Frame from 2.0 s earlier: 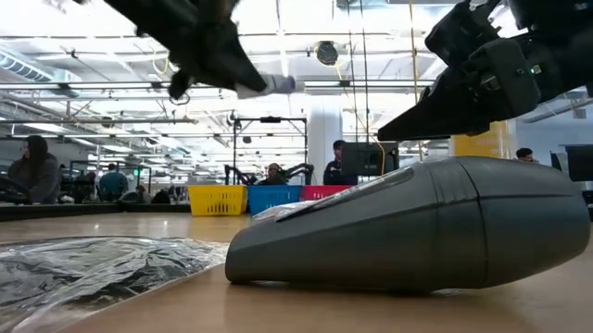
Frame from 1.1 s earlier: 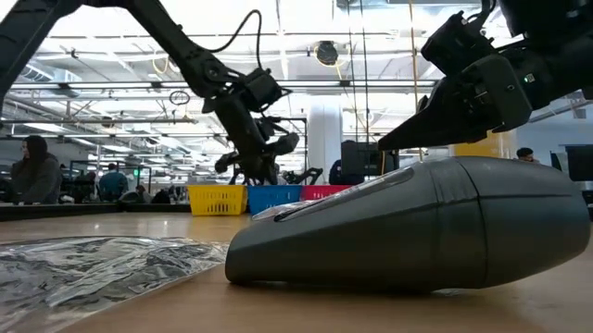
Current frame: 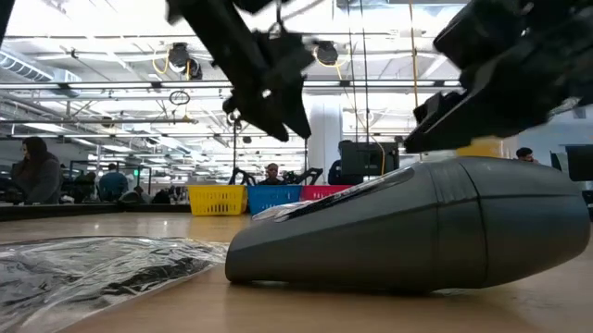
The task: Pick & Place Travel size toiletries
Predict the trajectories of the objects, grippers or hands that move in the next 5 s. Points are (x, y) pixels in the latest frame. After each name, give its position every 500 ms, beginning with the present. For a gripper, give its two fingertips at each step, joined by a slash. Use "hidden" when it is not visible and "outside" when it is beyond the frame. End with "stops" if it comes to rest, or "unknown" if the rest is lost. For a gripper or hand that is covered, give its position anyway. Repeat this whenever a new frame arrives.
small dark blue container: hidden hidden hidden hidden hidden hidden (263, 212) (262, 212) (252, 201) (237, 180) (221, 151)
robot's left gripper: (290, 140)/(308, 136) (308, 127)/(326, 123) (375, 166)/(396, 158) (376, 195)/(396, 190) (315, 193)/(335, 191) (297, 202)/(318, 205) (282, 183)/(291, 190) (279, 217)/(276, 229) (263, 226)/(263, 230) (245, 186)/(247, 187) (226, 158)/(229, 158)
robot's right gripper: (429, 132)/(408, 142) (557, 143)/(512, 156) (498, 189)/(472, 193) (422, 209)/(414, 209) (367, 197)/(374, 189) (412, 151)/(412, 152) (418, 150)/(416, 154) (418, 150)/(416, 154) (417, 149)/(416, 153) (420, 152)/(417, 156) (417, 155)/(413, 160)

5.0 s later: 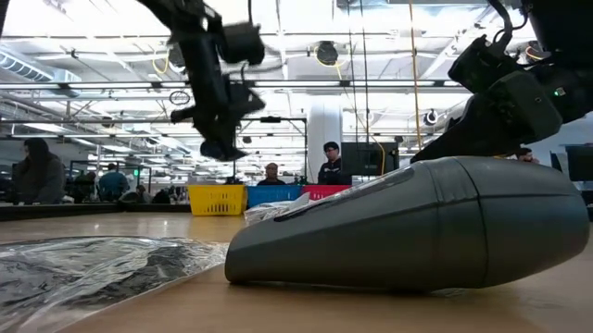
small dark blue container: (221, 151) (217, 186) hidden hidden hidden hidden hidden hidden hidden hidden hidden
robot's left gripper: (226, 158)/(229, 158) (226, 187)/(230, 186) (221, 180)/(238, 178) (247, 123)/(264, 119) (296, 97)/(316, 90) (363, 115)/(382, 102) (304, 77)/(305, 61) (295, 113)/(304, 102) (312, 181)/(330, 177) (285, 206)/(301, 201) (284, 230)/(294, 223)
robot's right gripper: (417, 155)/(413, 160) (417, 155)/(413, 160) (417, 155)/(413, 160) (418, 155)/(413, 160) (419, 157)/(414, 161) (429, 160)/(415, 162) (497, 163)/(446, 171) (531, 153)/(471, 159) (521, 157)/(467, 160) (512, 159)/(463, 161) (512, 159)/(462, 161)

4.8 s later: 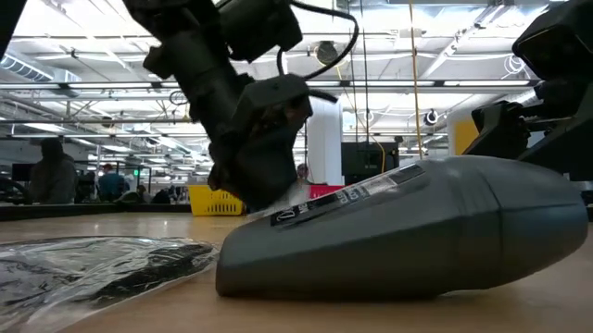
large gray bottle: (410, 231) (401, 233) stops
dark round item in clear bag: hidden (287, 215) (321, 203) hidden hidden hidden hidden (363, 164) (363, 161) (362, 157) (361, 153)
robot's left gripper: (284, 226)/(299, 217) (296, 222)/(298, 221) (326, 176)/(327, 176) (342, 146)/(342, 146) (317, 197)/(334, 190) (316, 216)/(322, 215) (318, 211)/(318, 211) (351, 140)/(351, 140) (350, 128)/(350, 128) (341, 122)/(341, 122) (357, 103)/(357, 103)
robot's right gripper: (512, 159)/(463, 161) (502, 160)/(457, 162) (496, 161)/(453, 162) (428, 167)/(419, 179) (422, 180)/(413, 190) (425, 182)/(416, 191) (427, 184)/(417, 191) (406, 163)/(400, 172) (399, 145)/(389, 157) (391, 151)/(385, 162) (383, 151)/(379, 155)

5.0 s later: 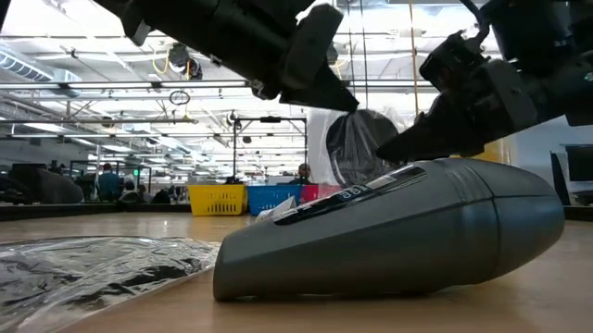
dark round item in clear bag: (361, 153) (372, 160) (381, 166) (381, 164) (377, 155) (374, 156) (358, 156) (334, 152) (328, 170) (325, 184) hidden
robot's left gripper: (357, 103)/(357, 103) (348, 84)/(362, 78) (348, 100)/(368, 85) (355, 67)/(370, 62) (368, 122)/(380, 117) (373, 127)/(381, 126) (363, 99)/(364, 100) (338, 133)/(339, 135) (326, 151)/(329, 156) (317, 148)/(329, 148) (327, 166)/(332, 164)
robot's right gripper: (383, 151)/(379, 155) (398, 184)/(397, 184) (406, 184)/(404, 183) (403, 180)/(401, 179) (400, 174)/(397, 172) (396, 166)/(393, 165) (423, 206)/(417, 200) (419, 201)/(414, 195) stops

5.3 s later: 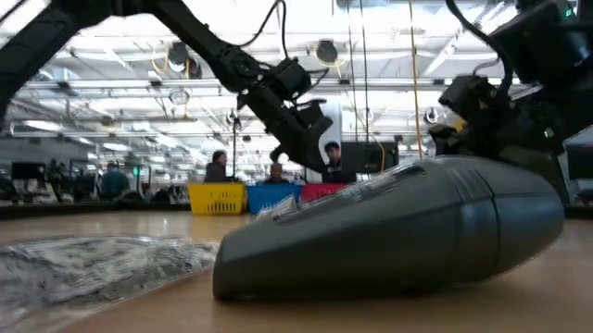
robot's left gripper: (326, 173)/(327, 173) (321, 139)/(322, 139) (316, 78)/(316, 78) (265, 83)/(265, 82) (235, 81)/(234, 78) (260, 123)/(266, 105) (263, 192)/(286, 171) (239, 206)/(266, 186) (250, 256)/(268, 247) (277, 246)/(279, 245) (325, 158)/(337, 142)
robot's right gripper: (417, 199)/(413, 195) (419, 202)/(415, 197) (416, 192)/(411, 189) (426, 155)/(416, 159) (522, 143)/(453, 154) (520, 166)/(464, 163) (512, 171)/(460, 166) (512, 171)/(460, 166) (509, 178)/(459, 172) (502, 182)/(455, 175) (500, 186)/(454, 179)

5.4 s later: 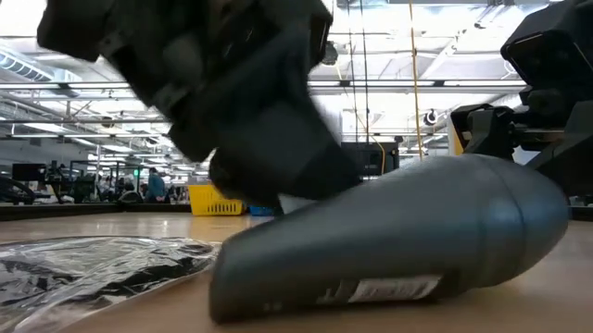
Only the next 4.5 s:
large gray bottle: (395, 240) (399, 244) (404, 247) (413, 250) (421, 252) (427, 253) stops
white and red toiletry packet: (300, 216) (316, 214) (328, 213) (334, 214) (340, 215) (338, 207) (315, 159) (286, 172) hidden hidden
robot's left gripper: (345, 228)/(367, 209) (319, 254)/(325, 258) (312, 196)/(313, 196) (396, 180)/(407, 189) (388, 214)/(388, 217) (373, 214)/(374, 214) (325, 138)/(325, 138) (288, 165)/(288, 164) (278, 180)/(282, 180) (284, 145)/(297, 141)
robot's right gripper: (500, 186)/(454, 179) (500, 185)/(455, 180) (494, 188)/(451, 182) (494, 188)/(451, 182) (494, 188)/(451, 182) (493, 187)/(451, 182) (493, 187)/(451, 182) (477, 190)/(440, 184) stops

